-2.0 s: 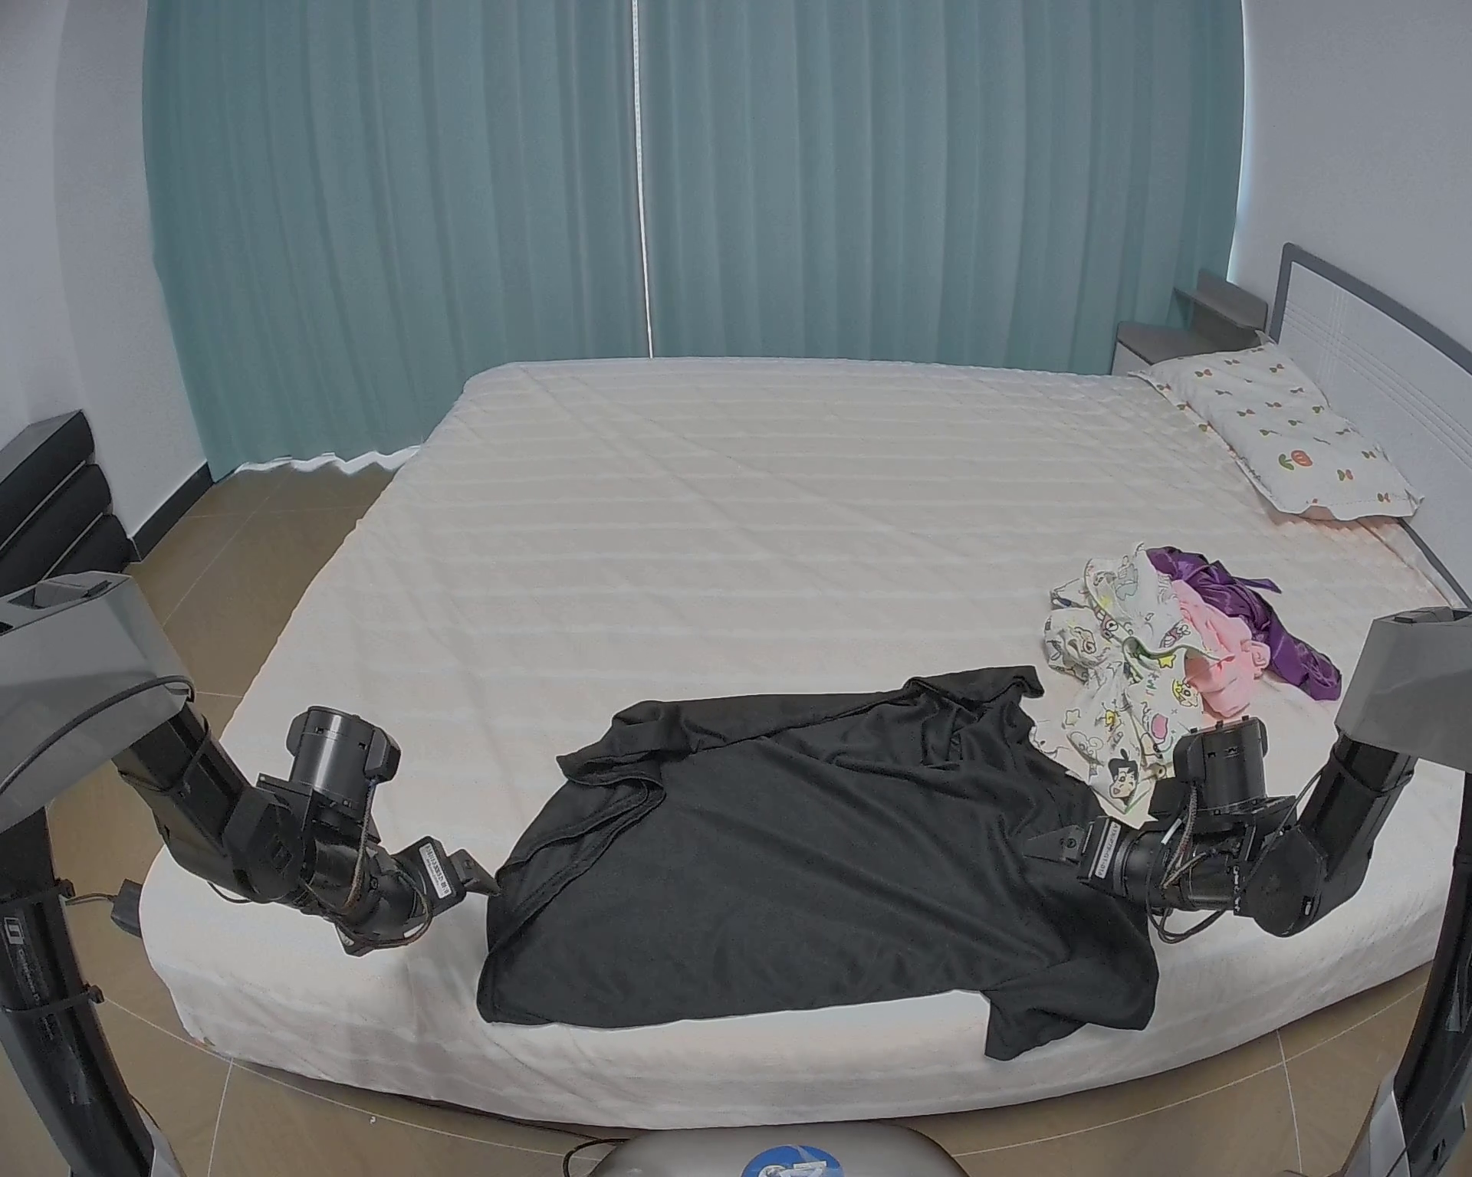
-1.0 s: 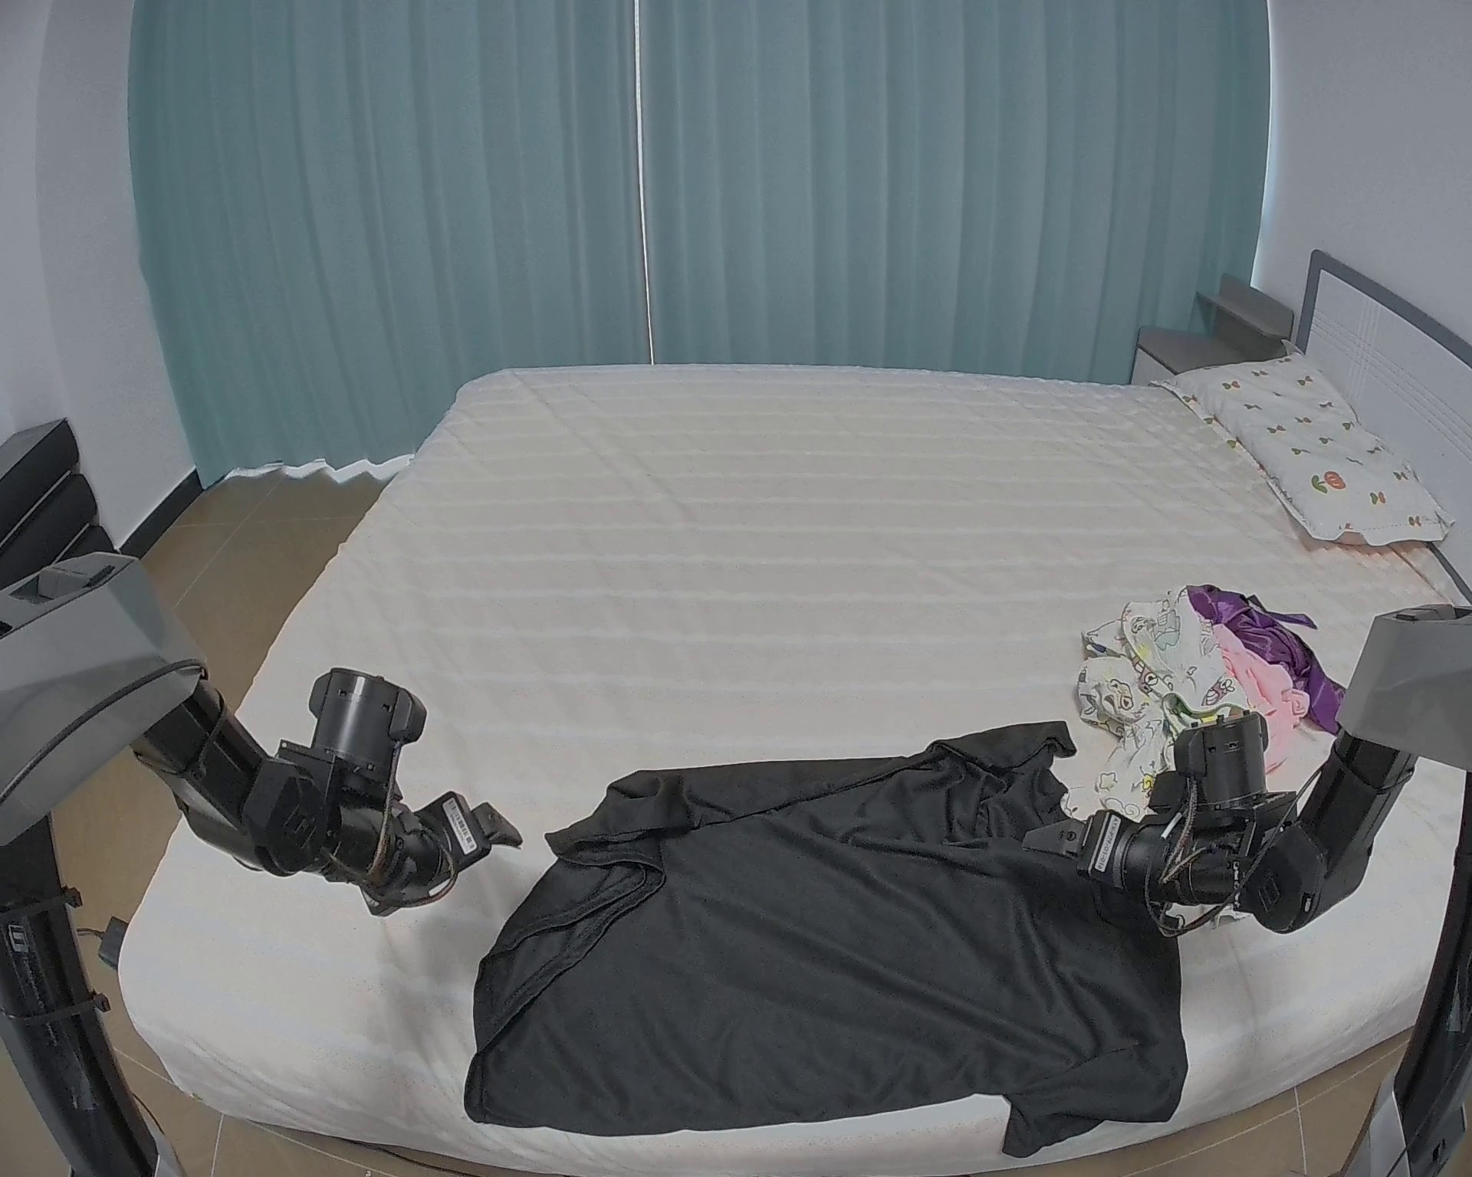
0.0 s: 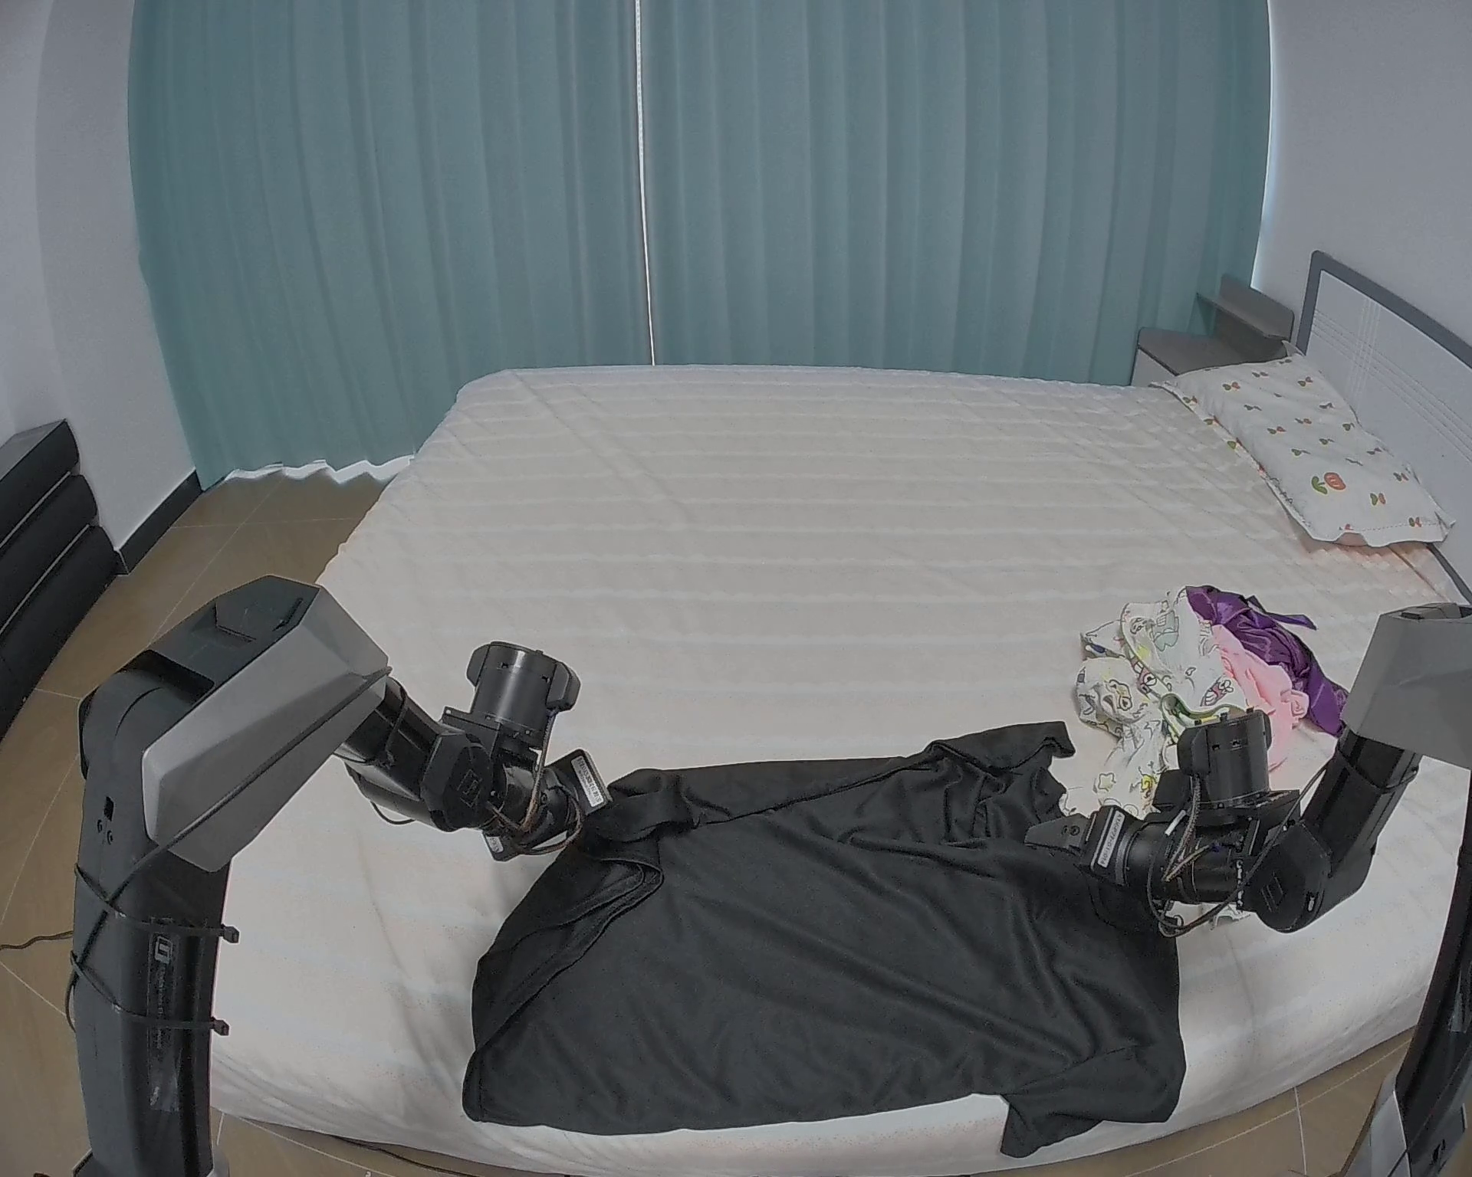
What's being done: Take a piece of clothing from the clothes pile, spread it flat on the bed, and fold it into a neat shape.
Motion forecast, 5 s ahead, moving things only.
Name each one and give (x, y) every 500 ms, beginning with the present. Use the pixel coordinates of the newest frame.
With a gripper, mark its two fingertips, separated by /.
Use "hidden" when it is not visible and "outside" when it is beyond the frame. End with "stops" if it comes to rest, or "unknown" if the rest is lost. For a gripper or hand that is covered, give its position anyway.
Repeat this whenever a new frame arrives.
black T-shirt: (842, 945) (826, 935) (811, 926) (812, 929) (812, 929) (812, 928) (815, 921) stops
robot's left gripper: (574, 814)/(580, 810) (524, 709)/(529, 706) (481, 679)/(487, 677) (441, 726)/(513, 679) (440, 791)/(503, 725) (434, 809)/(490, 735) (429, 819)/(486, 745) (430, 826)/(487, 751) stops
robot's right gripper: (1034, 830)/(1104, 869) (1031, 805)/(1101, 846) (1009, 758)/(1077, 800) (971, 707)/(1037, 760) (946, 677)/(1011, 734) (954, 695)/(991, 727) (973, 639)/(976, 642) (955, 564)/(1000, 619) (974, 637)/(1031, 687) (986, 681)/(1046, 725) (1011, 710)/(1019, 716)

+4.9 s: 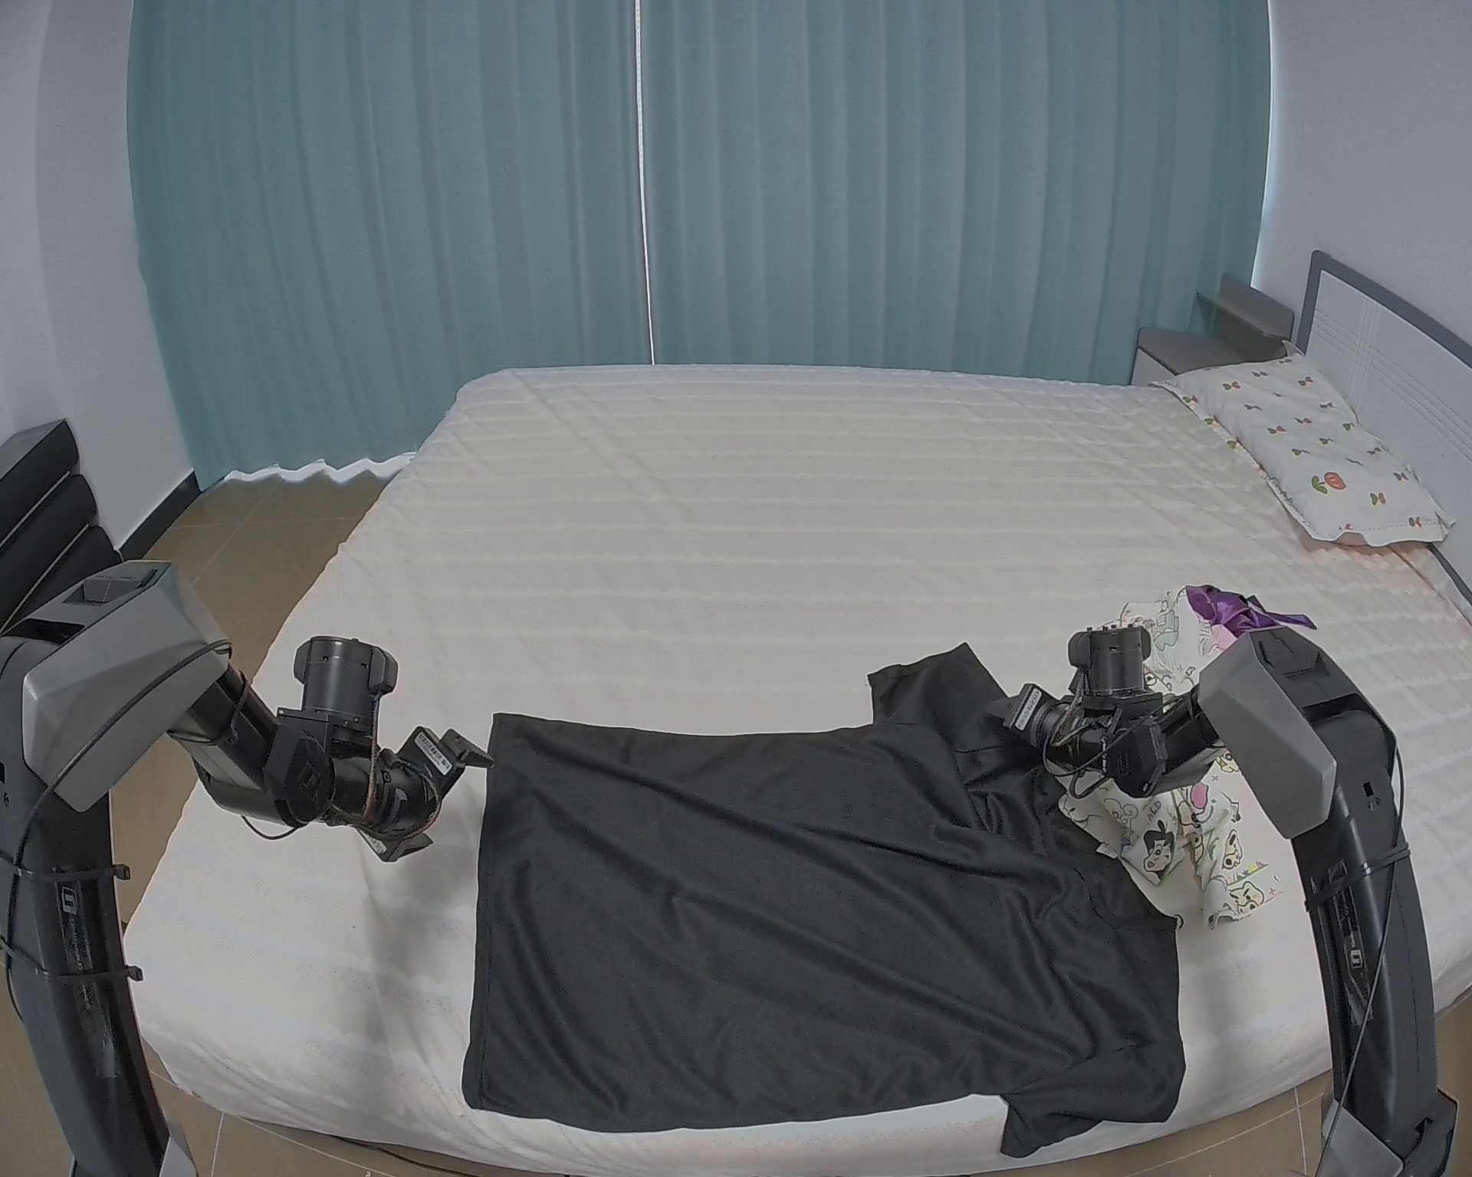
black T-shirt: (817, 917) (830, 906) (836, 898) (833, 903) (833, 900) (832, 886) (832, 889) (831, 892) (830, 894) (830, 881) (836, 823)
robot's left gripper: (432, 836)/(490, 762) (431, 836)/(489, 762) (431, 836)/(489, 762) (431, 836)/(489, 763) (432, 839)/(492, 765) (436, 935)/(515, 877) (438, 1030)/(538, 1008) (445, 1052)/(552, 1044) (457, 1070)/(565, 1059) (450, 1080)/(558, 1068) (466, 1053)/(570, 1033)
robot's right gripper: (1000, 708)/(1026, 726) (1048, 650)/(1051, 653) (1053, 595)/(1056, 598) (1025, 606)/(1075, 645) (1026, 632)/(1085, 679) (1054, 712)/(1115, 768) (1084, 740)/(1142, 800) (1106, 758)/(1160, 818) (1107, 780)/(1160, 839) (1110, 799)/(1164, 858) (1110, 801)/(1164, 860)

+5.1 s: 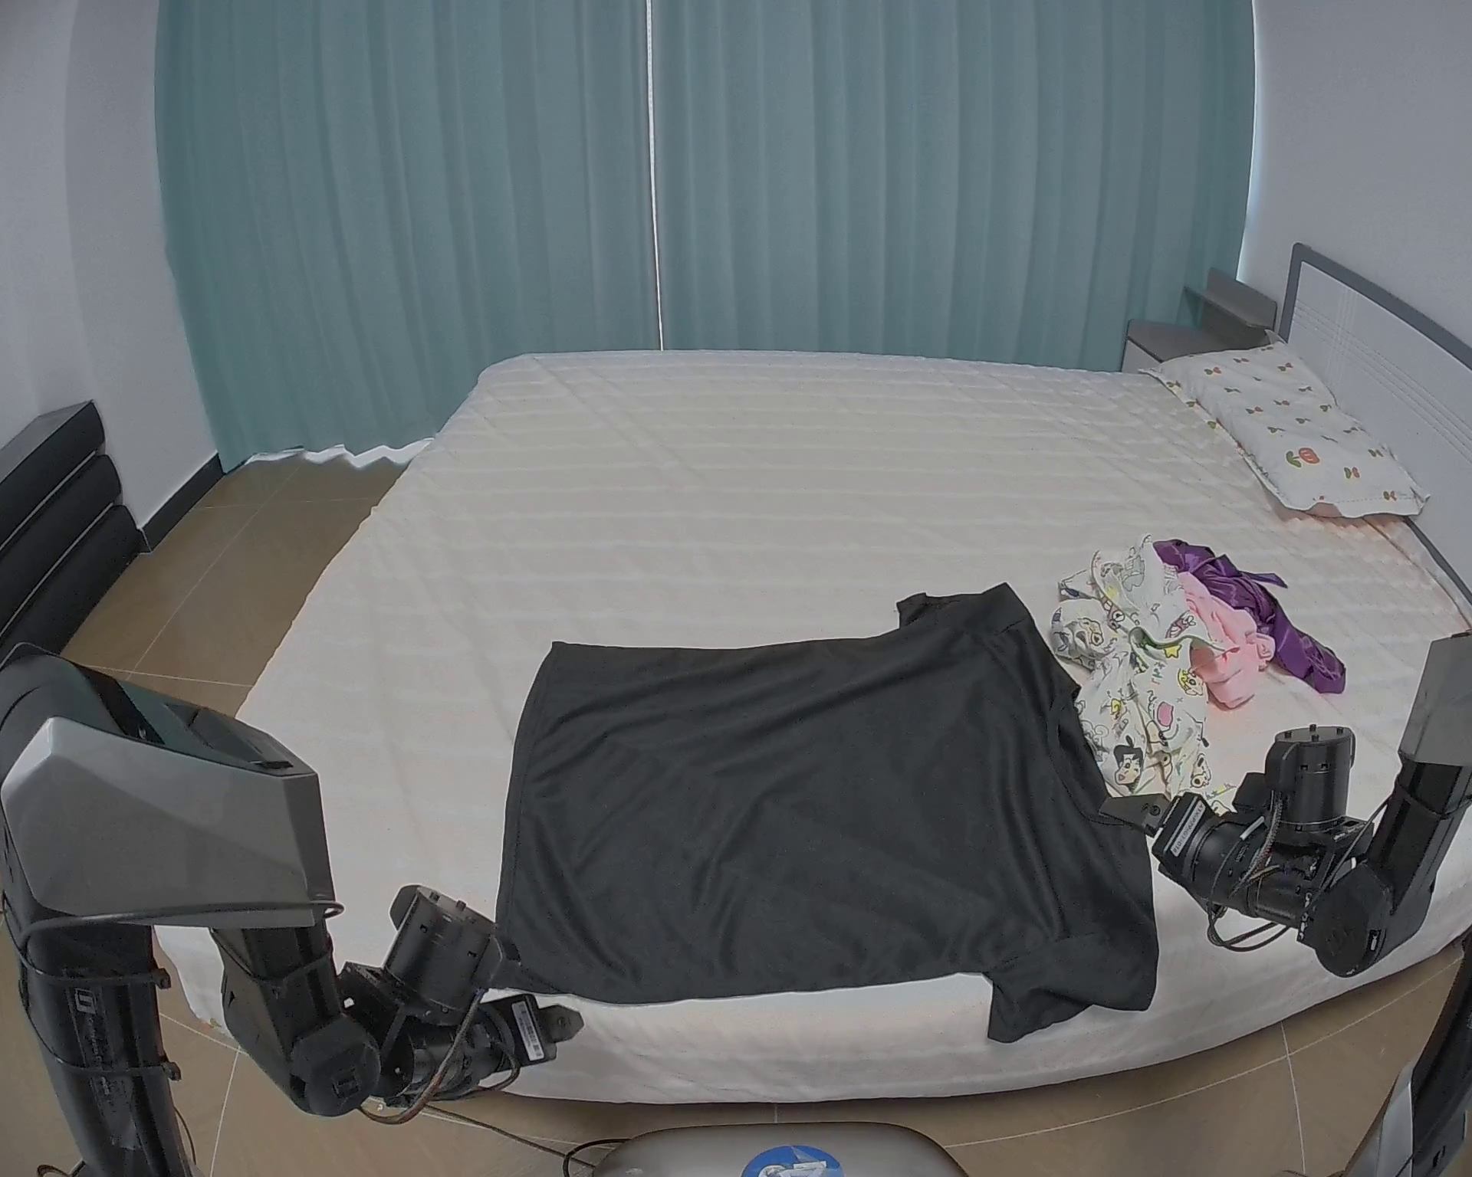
black T-shirt: (837, 809) (837, 798) (837, 796) (837, 794) (837, 793) (837, 793) (836, 791) (833, 784) stops
robot's left gripper: (477, 1035)/(580, 1009) (488, 975)/(584, 938) (511, 962)/(566, 943) (496, 911)/(502, 908) (510, 909)/(515, 906) (511, 914)/(516, 911) (511, 916)/(516, 912) (512, 904)/(517, 900) stops
robot's right gripper: (1110, 801)/(1164, 859) (1109, 803)/(1163, 862) (1108, 810)/(1162, 868) (1125, 848)/(1180, 896) (1078, 866)/(1139, 910) (1084, 874)/(1150, 912) (1093, 876)/(1146, 901) (1115, 829)/(1118, 832) (1067, 756)/(1104, 777) (1068, 770)/(1128, 809) (1065, 822)/(1117, 849)

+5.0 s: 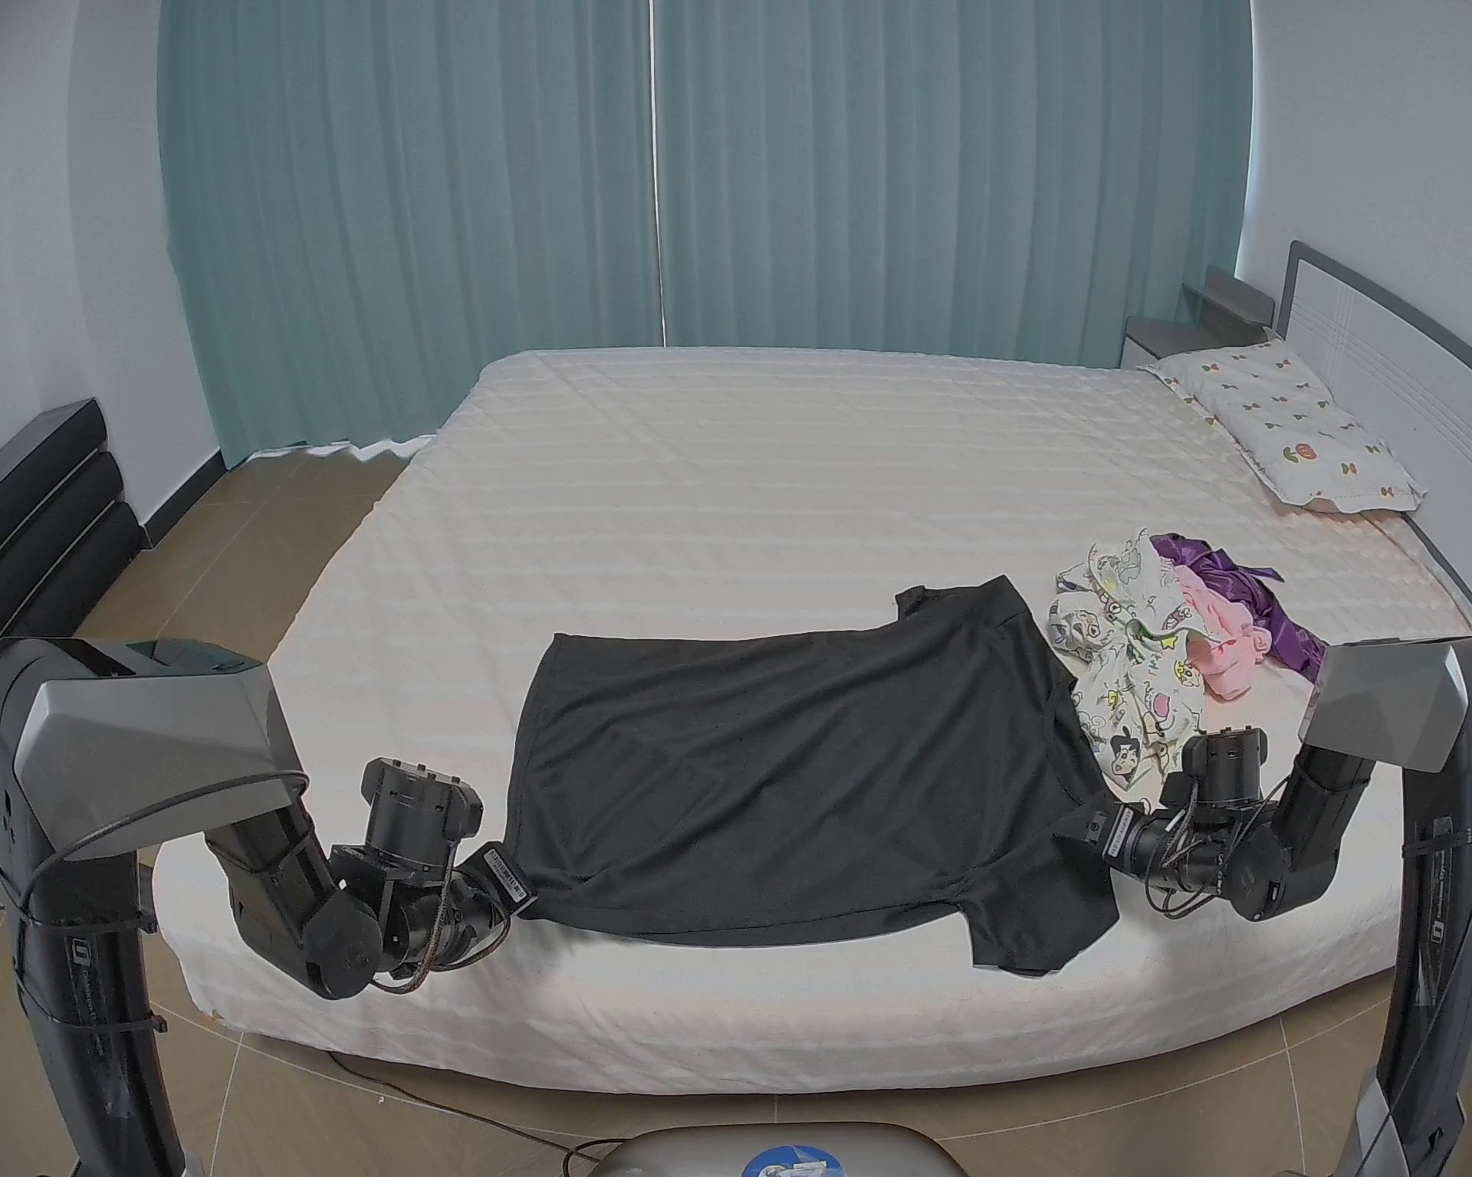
black T-shirt: (830, 779) (828, 776) (826, 772) (829, 772) (830, 772) (832, 782) (834, 798) (816, 834) (812, 851) (816, 826) (820, 801)
robot's left gripper: (511, 897)/(516, 893) (511, 896)/(516, 892) (508, 897)/(513, 893) (507, 899)/(512, 895) (508, 898)/(512, 895) (505, 903)/(510, 899) (471, 939)/(476, 936) (466, 1013)/(472, 1012) (470, 1008)/(476, 1007) (462, 890)/(468, 888) (482, 850)/(488, 847)
robot's right gripper: (1068, 823)/(1113, 847) (1087, 795)/(1091, 797) (1055, 762)/(1114, 799) (1068, 826)/(1129, 863) (1054, 860)/(1104, 884) (1112, 898)/(1116, 900) (1163, 942)/(1167, 943) (1194, 968)/(1197, 970) (1205, 954)/(1209, 956) (1195, 830)/(1198, 832) (1151, 772)/(1154, 774)

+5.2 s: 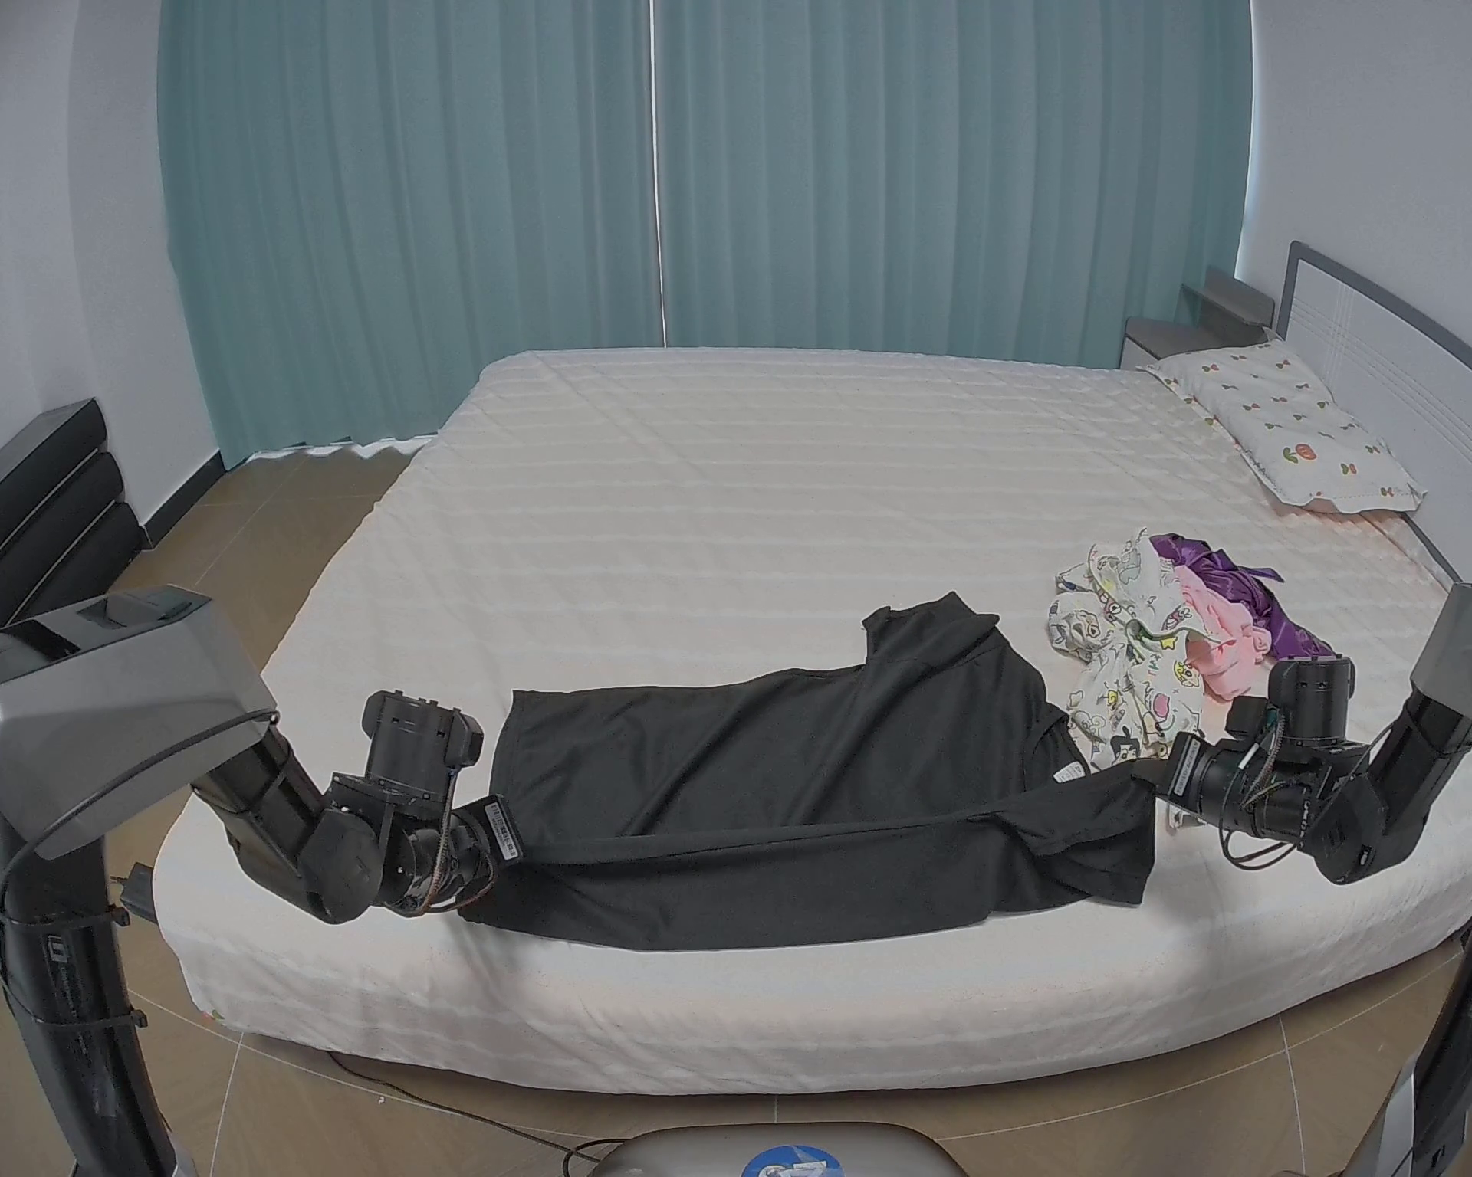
black T-shirt: (821, 793) (819, 793) (819, 793) (819, 826) (819, 837) stops
robot's left gripper: (483, 841)/(489, 838) (488, 830)/(530, 811) (462, 841)/(541, 786) (467, 872)/(540, 804) (465, 893)/(538, 826) (464, 896)/(537, 829) (463, 894)/(536, 827) (462, 895)/(535, 828) (463, 896)/(536, 830) (462, 895)/(535, 828) (466, 865)/(542, 804)
robot's right gripper: (1139, 760)/(1143, 762) (1091, 750)/(1118, 772) (1087, 729)/(1133, 794) (1071, 769)/(1117, 843) (1033, 815)/(1088, 884) (1044, 836)/(1100, 904) (1059, 865)/(1065, 873) (1082, 859)/(1086, 863) (1094, 870)/(1099, 876) (1075, 874)/(1142, 935) (1084, 830)/(1145, 892)

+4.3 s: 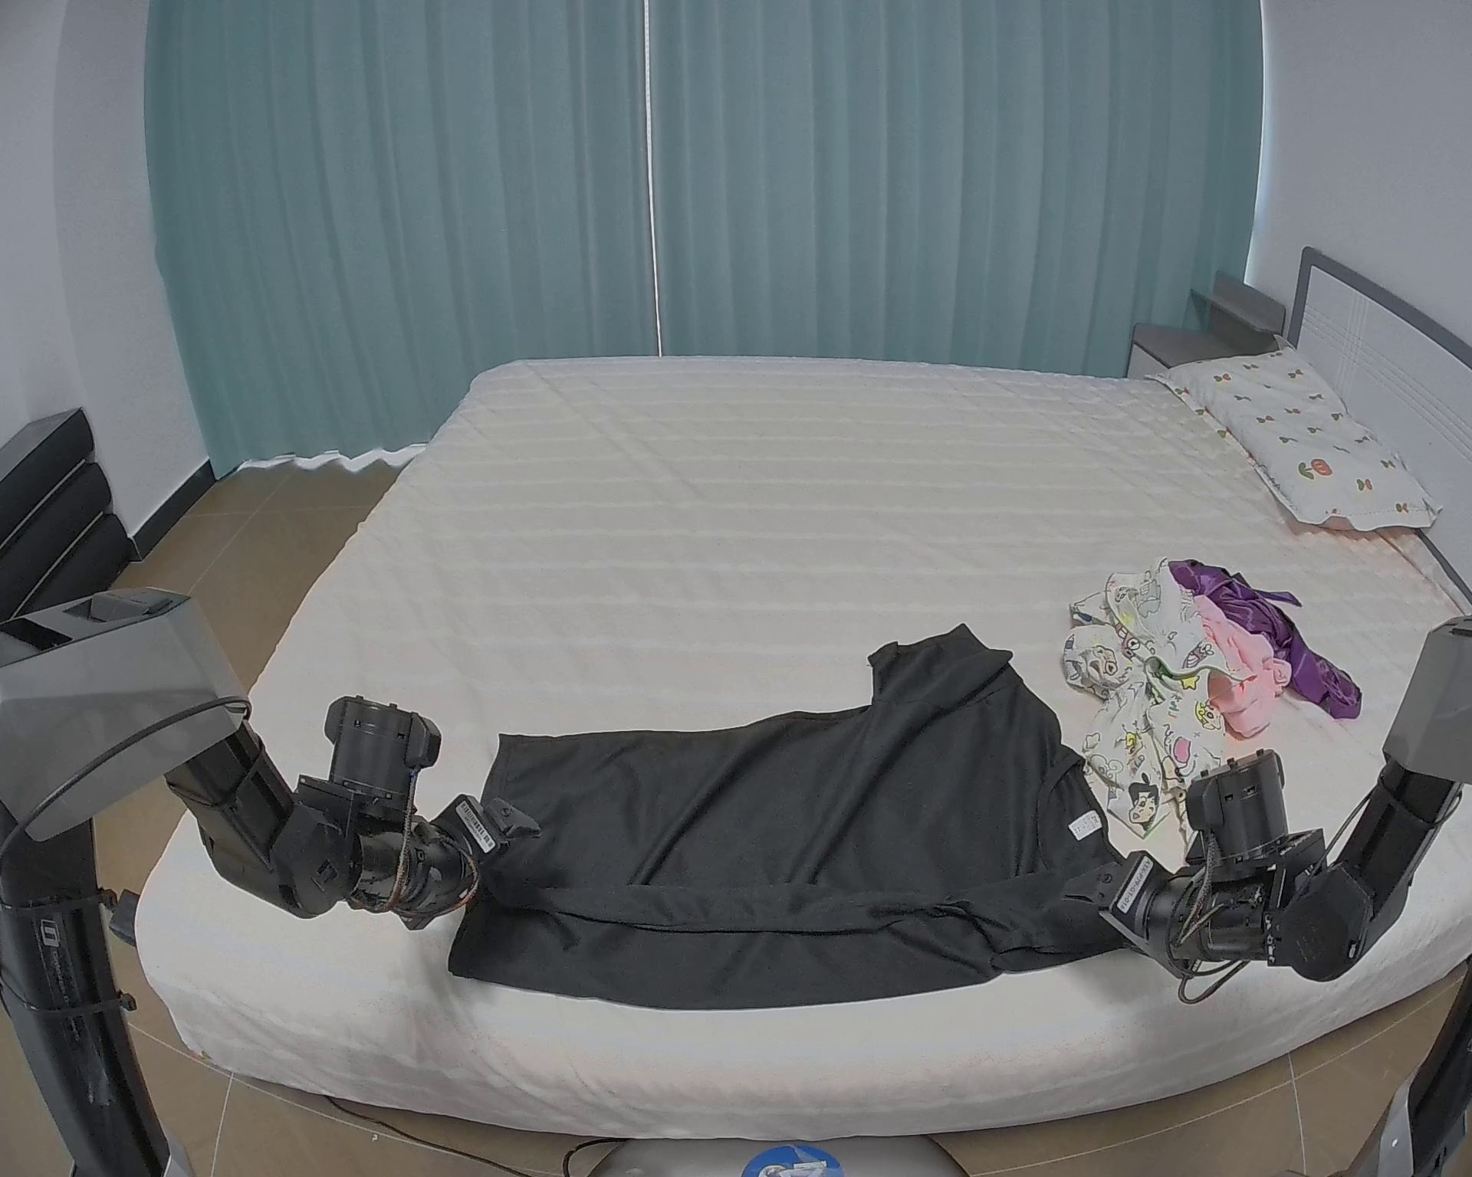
robot's left gripper: (463, 897)/(536, 830) (464, 863)/(536, 796) (470, 890)/(549, 832) (462, 899)/(545, 848) (493, 869)/(497, 866) (484, 860)/(488, 857) (484, 861)/(489, 858) (479, 859)/(483, 856) (467, 853)/(472, 849) (470, 865)/(474, 862) (451, 879)/(485, 856)
robot's right gripper: (1068, 884)/(1133, 939) (1084, 841)/(1146, 903) (1083, 838)/(1144, 898) (1081, 843)/(1142, 903) (1059, 821)/(1125, 861) (1038, 813)/(1104, 838) (1063, 850)/(1090, 860) (1096, 832)/(1098, 833) (1109, 812)/(1112, 813) (1099, 809)/(1102, 810) (1066, 803)/(1100, 820)

